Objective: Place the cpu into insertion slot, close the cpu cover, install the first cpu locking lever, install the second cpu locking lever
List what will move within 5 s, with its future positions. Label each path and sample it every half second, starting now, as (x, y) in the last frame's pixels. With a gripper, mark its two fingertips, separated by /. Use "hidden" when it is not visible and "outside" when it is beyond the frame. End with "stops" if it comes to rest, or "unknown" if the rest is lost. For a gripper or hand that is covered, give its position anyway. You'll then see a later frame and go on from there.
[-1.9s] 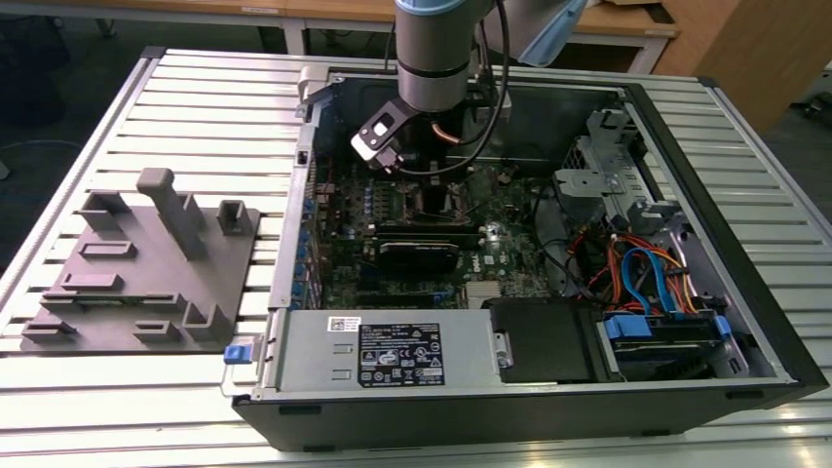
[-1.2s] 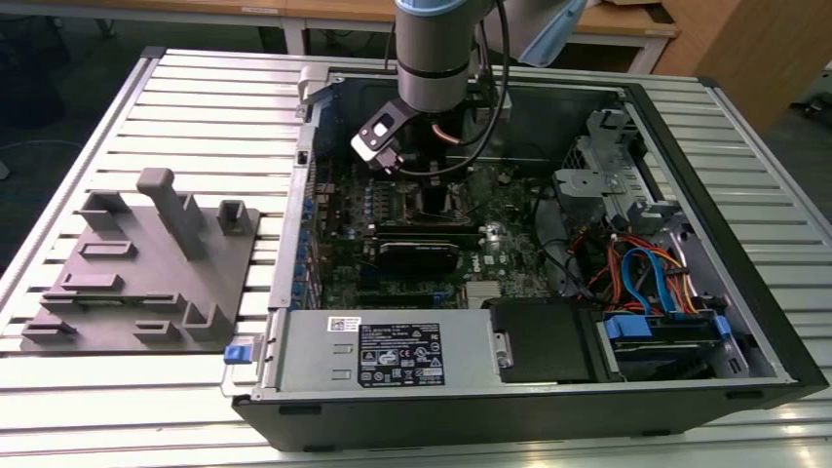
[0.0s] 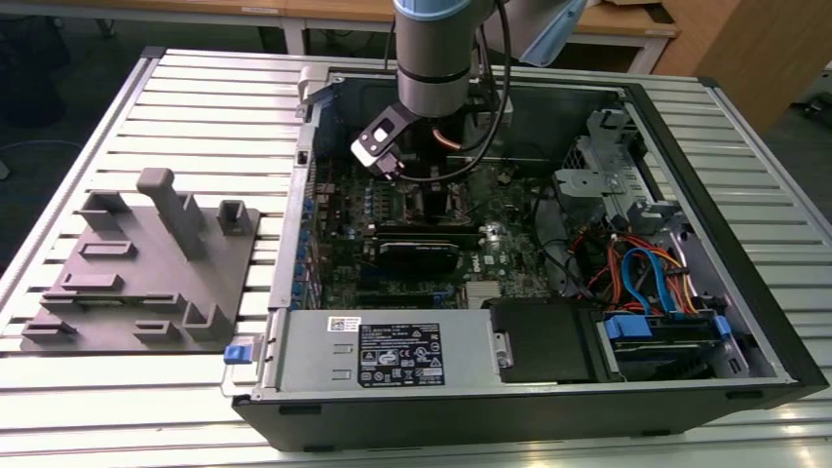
gripper: (430, 229)/(426, 199) (430, 229)/(426, 199) (429, 227)/(427, 201) (429, 226)/(426, 200) (429, 227)/(426, 200) (430, 228)/(426, 198) (430, 226)/(427, 196) (429, 224)/(426, 194) (429, 221)/(426, 192) (428, 216)/(426, 196) (427, 209)/(426, 202)

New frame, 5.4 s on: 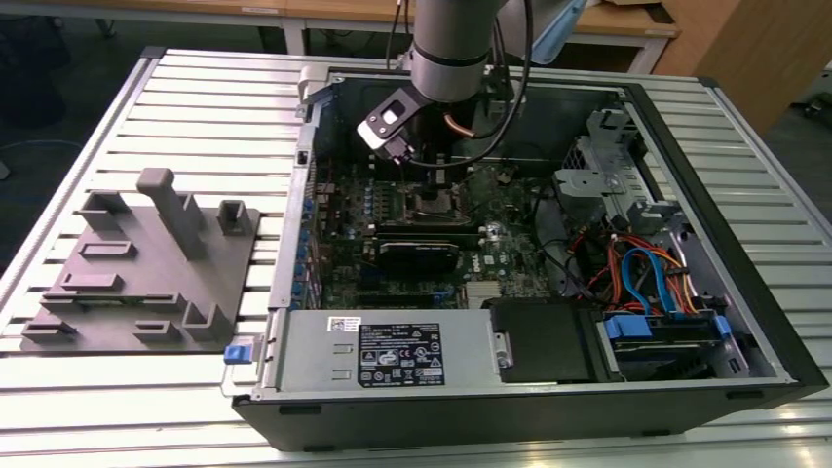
gripper: (427, 206)/(427, 205) (427, 205)/(427, 205) (427, 205)/(427, 205) (427, 204)/(427, 204) (427, 202)/(427, 202) (428, 198)/(428, 198) (429, 193)/(429, 193) stops

